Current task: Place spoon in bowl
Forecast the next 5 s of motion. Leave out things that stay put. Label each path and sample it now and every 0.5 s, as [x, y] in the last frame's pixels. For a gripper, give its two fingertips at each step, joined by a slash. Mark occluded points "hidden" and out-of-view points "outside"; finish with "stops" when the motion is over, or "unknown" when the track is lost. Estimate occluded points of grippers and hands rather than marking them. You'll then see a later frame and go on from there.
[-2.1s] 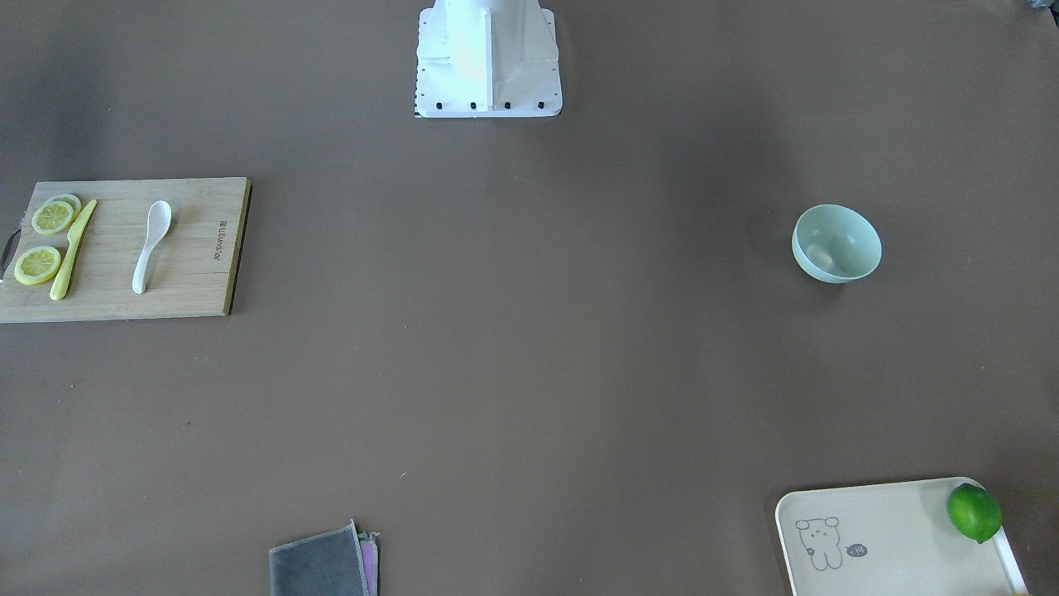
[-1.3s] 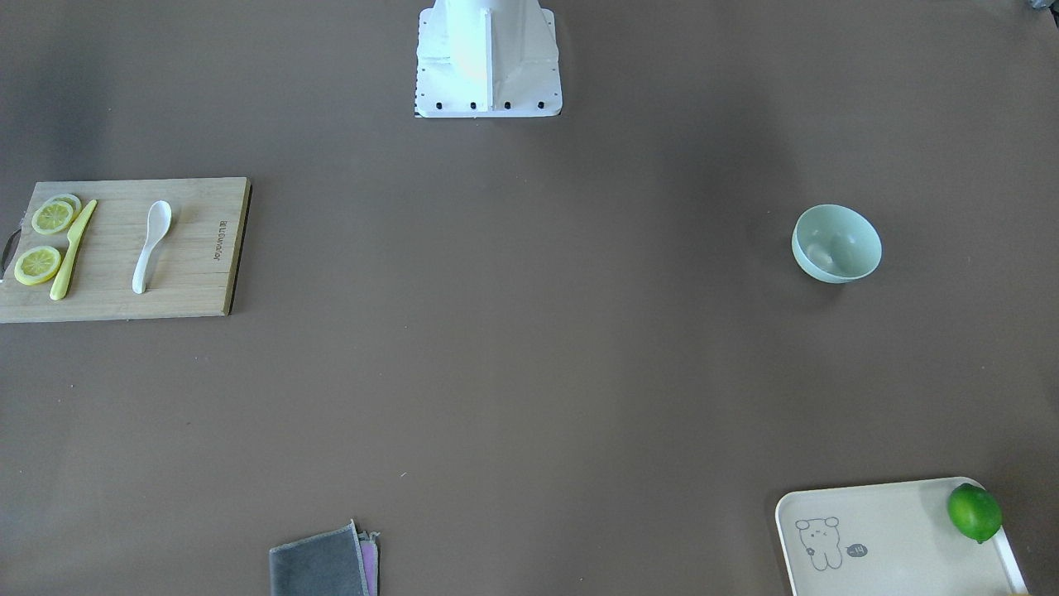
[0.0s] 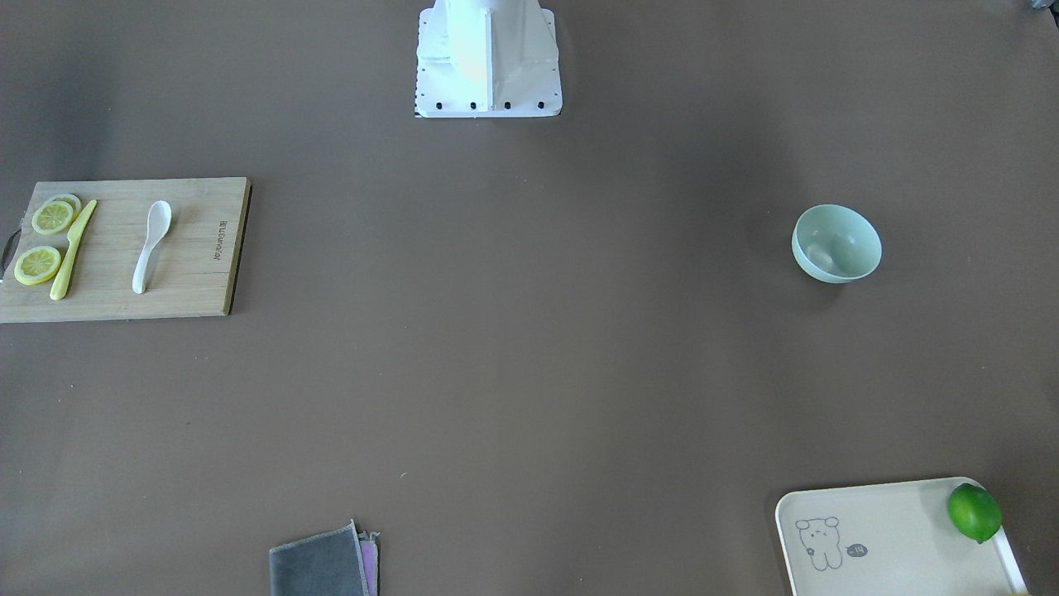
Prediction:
pale green bowl: [836, 243] [836, 243] [836, 243] [836, 243] [834, 243] [808, 244] [764, 247] [700, 250] [580, 248] [494, 248] [496, 252]
robot's left gripper: outside outside [1043, 236]/[982, 215] [940, 267]/[890, 251] [876, 263]/[837, 249] [847, 260]/[840, 258] [805, 266]/[802, 264] [709, 281]/[707, 280] [561, 274]/[558, 273] [531, 268]/[528, 268] [548, 259]/[511, 248]
robot's right gripper: outside outside [29, 229]/outside [55, 232]/outside stops

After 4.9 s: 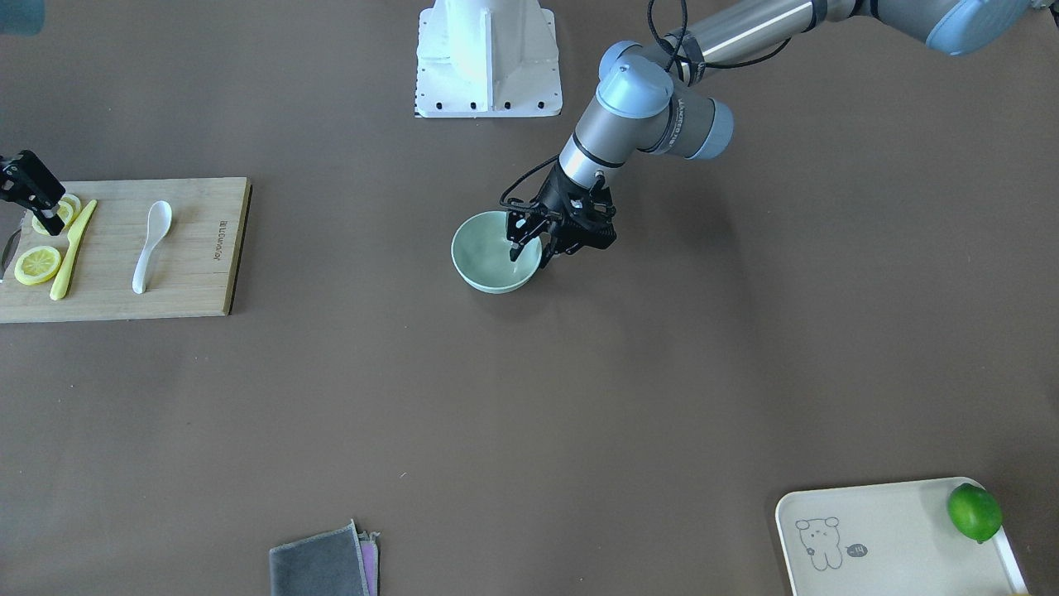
white spoon: [152, 242] [152, 242] [152, 242] [152, 242] [152, 242] [153, 242] [155, 244] [157, 245] [229, 247] [305, 249] [399, 248]
robot's left gripper: [541, 262]/[511, 254] [659, 251]/[605, 234] [910, 251]/[853, 227] outside/[1020, 226] outside/[1031, 220] stops
robot's right gripper: [59, 232]/outside [61, 231]/outside [73, 231]/[1, 234] [119, 240]/[52, 240] [155, 242]/[97, 241] [167, 247]/[120, 245] [172, 258]/[138, 256] [162, 261]/[153, 260] [192, 265]/[182, 265] [284, 276]/[274, 274] [412, 251]/[403, 249]

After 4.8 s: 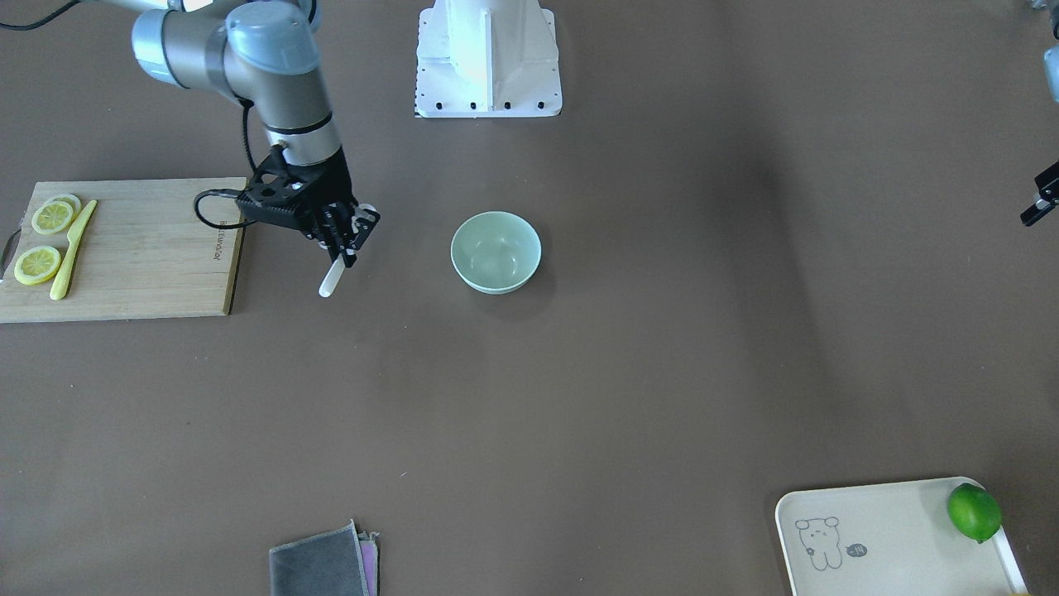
white spoon: [347, 250] [468, 246] [483, 252] [483, 260] [483, 268] stops
robot's left gripper: outside/[1029, 222] outside/[1028, 223] outside/[1028, 223] outside/[1028, 223] outside/[1033, 223] outside outside outside outside outside outside
robot's right gripper: [354, 263]/[345, 261] [471, 255]/[462, 252] [489, 261]/[476, 256] [503, 258]/[449, 241] [392, 267]/[326, 260] [214, 263]/[135, 268] [8, 225]/outside outside outside outside outside

